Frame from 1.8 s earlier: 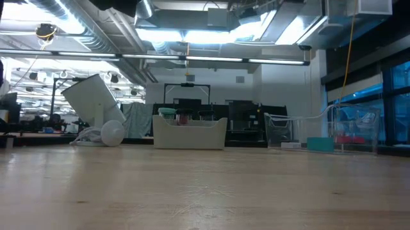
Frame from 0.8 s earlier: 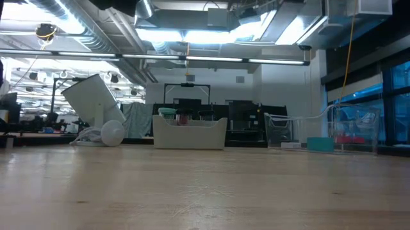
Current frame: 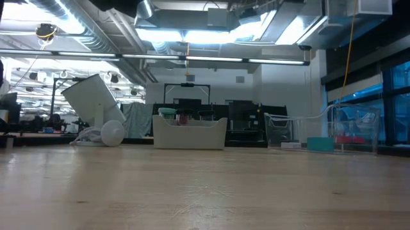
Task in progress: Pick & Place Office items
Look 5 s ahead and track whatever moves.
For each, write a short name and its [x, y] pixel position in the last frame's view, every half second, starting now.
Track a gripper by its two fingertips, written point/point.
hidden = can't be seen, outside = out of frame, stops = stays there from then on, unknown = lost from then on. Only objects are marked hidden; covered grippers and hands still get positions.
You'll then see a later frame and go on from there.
red rectangular eraser: hidden hidden hidden hidden hidden hidden hidden hidden [274, 1] [291, 48] [313, 106]
robot's left gripper: outside outside outside outside outside outside outside outside outside [215, 5]/outside outside
robot's right gripper: outside outside outside outside outside outside outside outside outside [307, 57]/[310, 58] [312, 97]/[315, 96]

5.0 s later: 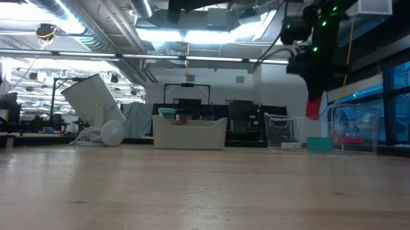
red rectangular eraser: [313, 106] [306, 124] [304, 131] [302, 138] [301, 141] [300, 147] stops
robot's right gripper: [312, 97]/[315, 96] [304, 115]/[307, 114] [301, 122]/[304, 122] [298, 128]/[302, 128] [292, 126]/[305, 125] [290, 85]/[304, 90] [298, 30]/[309, 41] [298, 9]/[301, 26] [311, 22]/[306, 43] [320, 26]/[311, 50] [326, 23]/[312, 48]

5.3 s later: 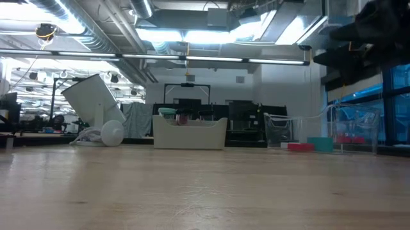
robot's left gripper: outside outside [151, 6]/outside [167, 57]/[175, 55] [133, 84]/[141, 78] [117, 82]/[123, 73] [113, 82]/[117, 72] [112, 78]/[117, 67] [111, 71]/[115, 59] [110, 67]/[114, 54] [108, 61]/[111, 46]
robot's right gripper: [328, 31]/[313, 55] [327, 40]/[313, 63] [321, 50]/[312, 69] [321, 50]/[312, 69] [321, 50]/[312, 69] [321, 50]/[312, 69] [321, 50]/[312, 69] [321, 50]/[312, 69] [321, 50]/[312, 69] [324, 28]/[315, 52] [318, 24]/[316, 48]

